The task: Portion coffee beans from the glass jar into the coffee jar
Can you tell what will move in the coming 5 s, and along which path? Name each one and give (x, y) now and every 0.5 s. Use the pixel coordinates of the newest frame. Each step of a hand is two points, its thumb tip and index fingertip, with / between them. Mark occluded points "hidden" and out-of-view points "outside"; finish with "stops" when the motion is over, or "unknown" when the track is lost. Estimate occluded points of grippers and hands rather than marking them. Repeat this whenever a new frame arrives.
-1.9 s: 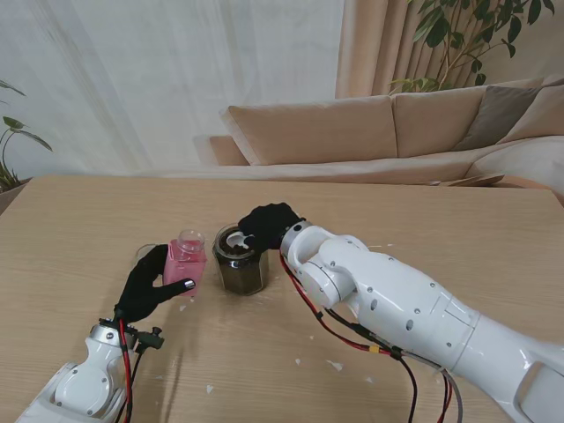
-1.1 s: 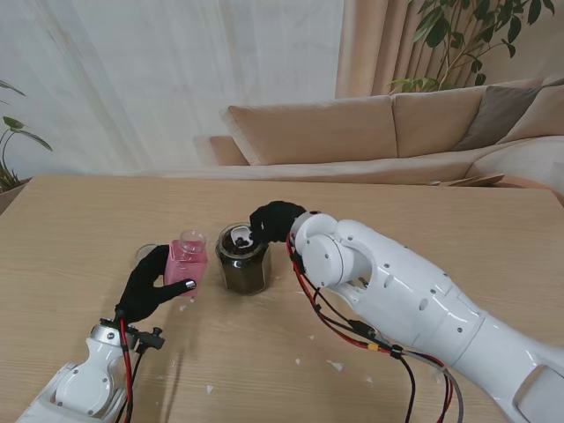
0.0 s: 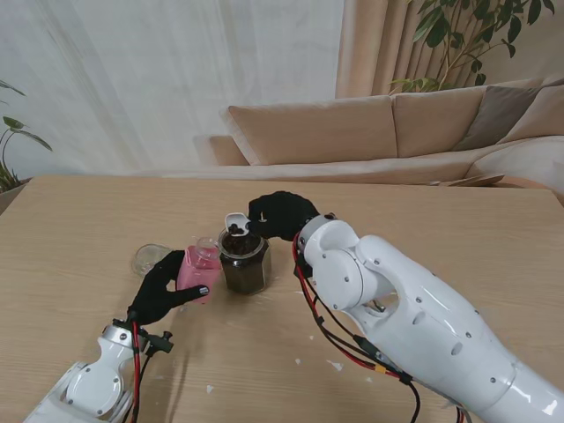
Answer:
white plastic scoop: (259, 222) (243, 235) (235, 235) (231, 236) (241, 235) (279, 261) (297, 303) (302, 323) (302, 322) (299, 316) (299, 316)
right hand: (248, 226)/(250, 213) (231, 240)/(232, 226) (225, 240)/(219, 223) (220, 242)/(213, 226) (229, 239)/(228, 223) (266, 263)/(270, 252) (284, 304)/(288, 293) (289, 323)/(294, 313) (288, 322)/(294, 312) (294, 319)/(299, 300) (335, 324)/(333, 295)

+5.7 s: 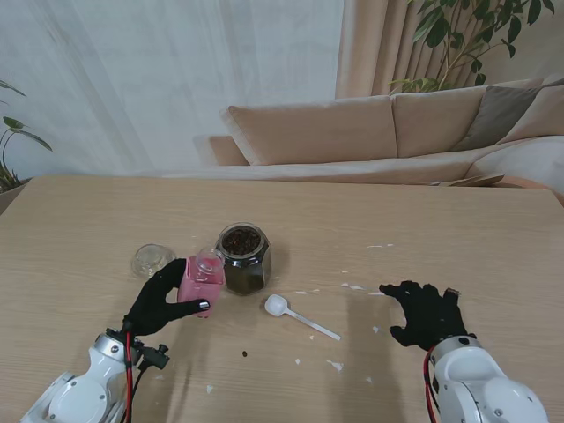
pink square jar: (202, 282) (205, 286) (207, 286) (207, 286) (209, 292) (214, 309) stops
white square cap: hidden (426, 312) (426, 312) (423, 311) (373, 286) (292, 272) (273, 281) (253, 291) (239, 296) (234, 295) (231, 295)
left hand: (207, 305)/(189, 262) (211, 309)/(193, 264) (212, 309)/(196, 264) (212, 309)/(196, 264) (213, 315)/(198, 268) (215, 334)/(208, 283) stops
right hand: (392, 330)/(381, 288) (417, 339)/(406, 287) (419, 335)/(412, 291) (418, 327)/(413, 291) (368, 304)/(362, 263) (291, 293)/(276, 249) (273, 301)/(254, 259) (254, 309)/(231, 268) (241, 314)/(216, 274) (236, 313)/(210, 273) (233, 312)/(206, 272)

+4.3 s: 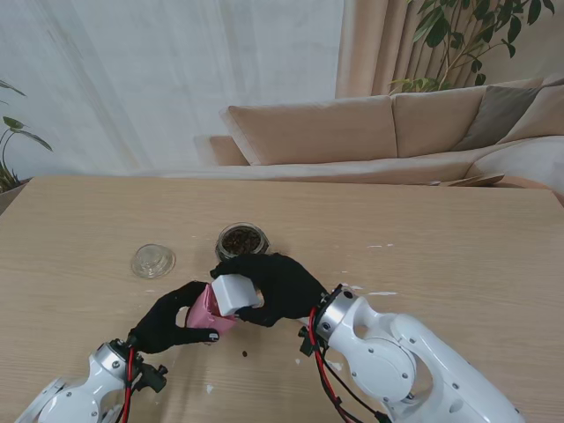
white square cap: (235, 294) (232, 295) (230, 294) (228, 291) (227, 288) (224, 287) (222, 290) stops
left hand: (217, 336)/(210, 285) (217, 336)/(210, 285) (216, 335)/(209, 284) (214, 333)/(207, 282) (213, 331)/(205, 280) (212, 328)/(202, 278) (209, 329)/(200, 278) (210, 331)/(202, 280) stops
right hand: (237, 313)/(212, 273) (234, 312)/(207, 273) (230, 311)/(211, 269) (226, 310)/(219, 265) (224, 308)/(225, 260) (234, 307)/(221, 257) (257, 302)/(204, 270) (246, 306)/(207, 271) (235, 310)/(209, 272) (218, 306)/(225, 263) (244, 308)/(208, 263)

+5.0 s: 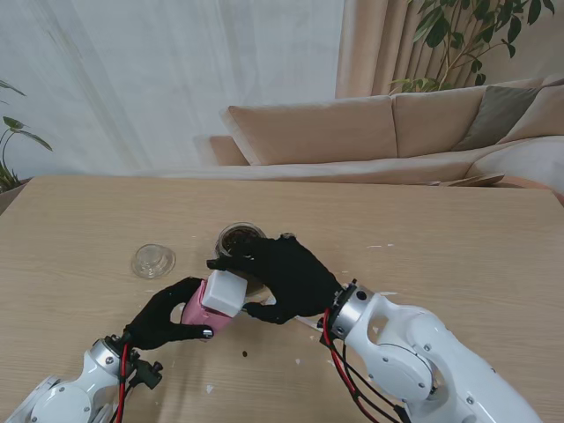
right hand: (244, 308)/(208, 263) (242, 309)/(206, 272) (234, 310)/(215, 268) (248, 302)/(210, 266) (254, 303)/(203, 272) (236, 311)/(209, 274) (220, 303)/(224, 269) (248, 302)/(209, 266) (243, 311)/(202, 274) (221, 311)/(218, 268) (209, 308)/(218, 263)

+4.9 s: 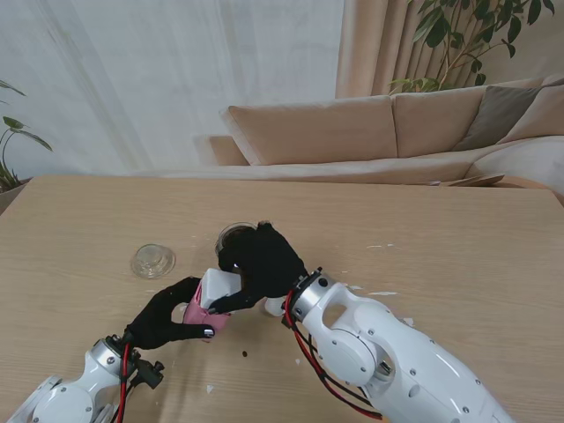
pink square jar: (208, 307) (207, 305) (206, 305) (207, 304) (219, 300) (327, 291) (425, 315) (430, 316) (434, 318) stops
white square cap: (220, 290) (220, 288) (218, 288) (220, 287) (234, 282) (336, 273) (429, 293) (436, 298) (443, 302) stops
left hand: (212, 332)/(203, 280) (212, 331)/(201, 279) (212, 331)/(201, 279) (212, 329)/(202, 278) (210, 325)/(213, 272) (206, 323)/(216, 269) (211, 323)/(221, 272) (213, 324)/(222, 273) (214, 324)/(222, 274) (210, 307)/(215, 261) (202, 278)/(204, 239)
right hand: (210, 309)/(222, 265) (208, 305)/(204, 253) (208, 309)/(197, 262) (212, 312)/(198, 269) (225, 309)/(212, 264) (325, 298)/(323, 254) (414, 312)/(422, 274) (396, 297)/(407, 258) (378, 283)/(392, 241) (344, 287)/(355, 244) (298, 304)/(303, 259)

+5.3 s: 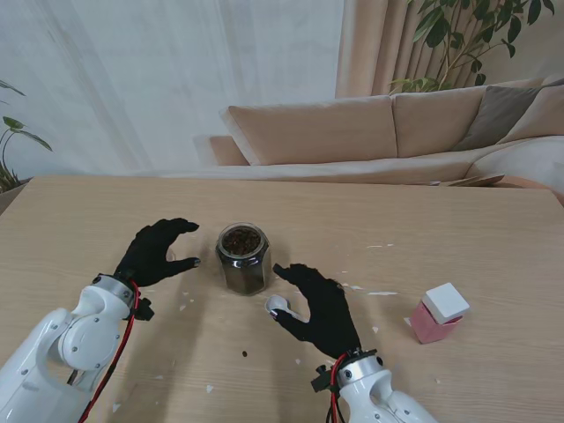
clear glass lid: (153, 261) (150, 261) (150, 261) (151, 260) (151, 261) (151, 262) (153, 265) (158, 261) (171, 237) (209, 221) (237, 226)
left hand: (198, 262)/(198, 226) (173, 261)/(173, 232) (158, 265)/(164, 240) (156, 266)/(165, 242) (157, 267)/(164, 243) (158, 269)/(164, 246) (160, 275)/(167, 251) (163, 270)/(171, 246) (174, 246)/(185, 221) (211, 231)/(224, 205) (238, 234)/(253, 210)
right hand: (272, 313)/(274, 267) (272, 314)/(274, 268) (269, 316)/(270, 269) (265, 316)/(267, 270) (264, 316)/(266, 270) (264, 315)/(265, 270) (263, 315)/(265, 270) (262, 316)/(264, 270) (260, 318)/(261, 271) stops

